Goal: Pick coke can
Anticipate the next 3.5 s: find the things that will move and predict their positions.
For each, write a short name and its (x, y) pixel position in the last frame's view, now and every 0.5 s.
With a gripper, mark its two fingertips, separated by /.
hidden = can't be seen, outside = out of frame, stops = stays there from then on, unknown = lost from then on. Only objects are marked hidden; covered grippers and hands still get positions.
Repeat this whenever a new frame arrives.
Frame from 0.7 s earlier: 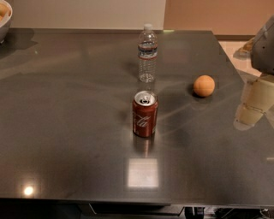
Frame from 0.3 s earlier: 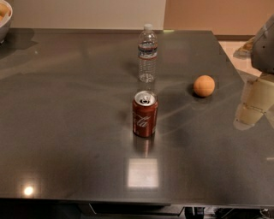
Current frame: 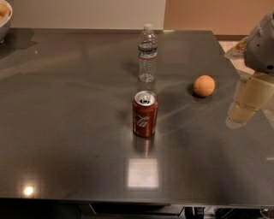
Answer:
red coke can: (145, 114) (145, 114) (145, 114) (145, 114) (145, 114) (145, 114) (145, 110) (145, 106)
robot gripper: (232, 125)/(226, 56) (202, 127)/(198, 61) (178, 131)/(177, 68) (159, 135)/(160, 75) (149, 133)/(151, 81) (142, 127)/(143, 91) (140, 117)/(140, 92) (140, 112)/(140, 88)

